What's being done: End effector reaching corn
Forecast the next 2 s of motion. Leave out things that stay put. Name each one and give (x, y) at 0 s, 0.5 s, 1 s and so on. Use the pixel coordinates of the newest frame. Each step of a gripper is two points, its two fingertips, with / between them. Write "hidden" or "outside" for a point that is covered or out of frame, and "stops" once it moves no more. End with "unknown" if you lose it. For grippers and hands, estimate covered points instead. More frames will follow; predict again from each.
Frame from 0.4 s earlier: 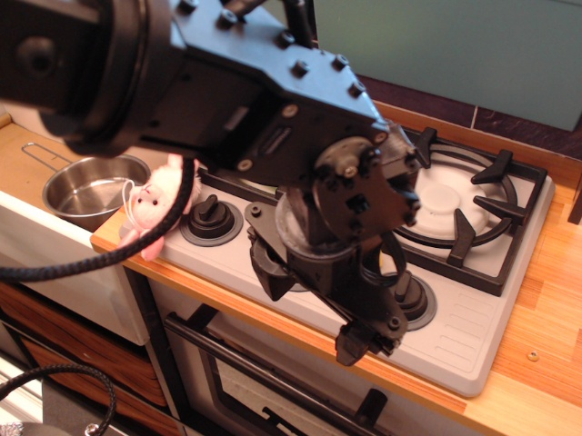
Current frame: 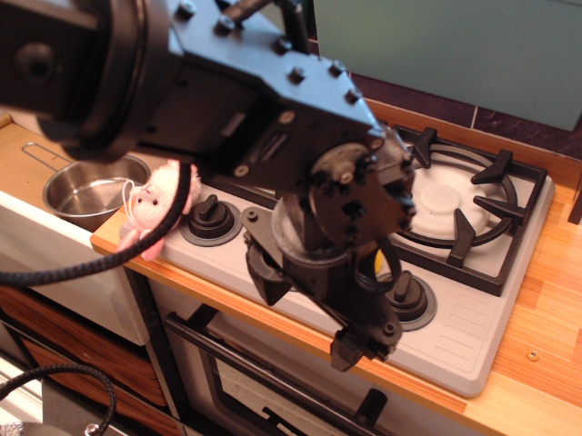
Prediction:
black robot gripper: (270, 304)/(338, 370) (312, 282)/(390, 342) (349, 261)/(431, 318) (347, 240)/(425, 292) (338, 222)/(412, 272)

